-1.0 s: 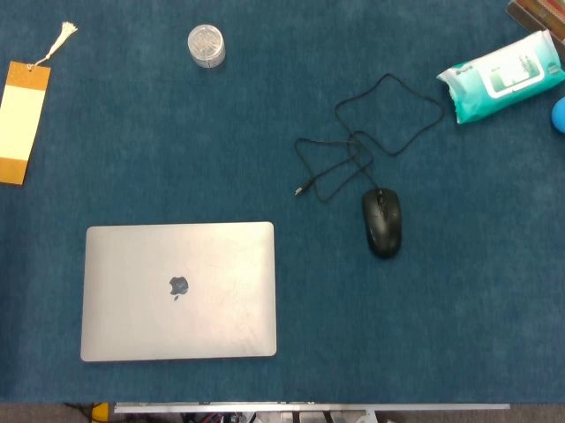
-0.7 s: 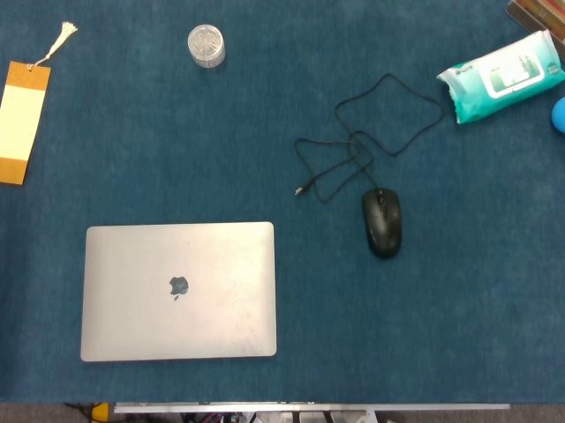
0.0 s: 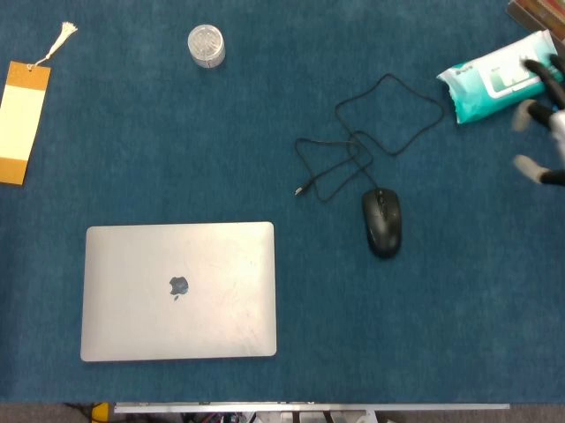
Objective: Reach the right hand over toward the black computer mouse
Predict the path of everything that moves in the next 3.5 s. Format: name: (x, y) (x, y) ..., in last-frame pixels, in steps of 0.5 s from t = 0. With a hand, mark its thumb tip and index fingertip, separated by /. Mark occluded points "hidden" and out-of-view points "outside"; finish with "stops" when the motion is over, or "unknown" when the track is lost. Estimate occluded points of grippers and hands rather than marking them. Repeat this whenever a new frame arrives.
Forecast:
five-fingered robot hand: (517, 160)/(518, 128) (385, 164)/(373, 138) (335, 195)/(320, 176) (315, 199)/(299, 182) (302, 196)/(288, 178) (300, 192)/(291, 182) (301, 191)/(294, 183) (296, 173)/(291, 167)

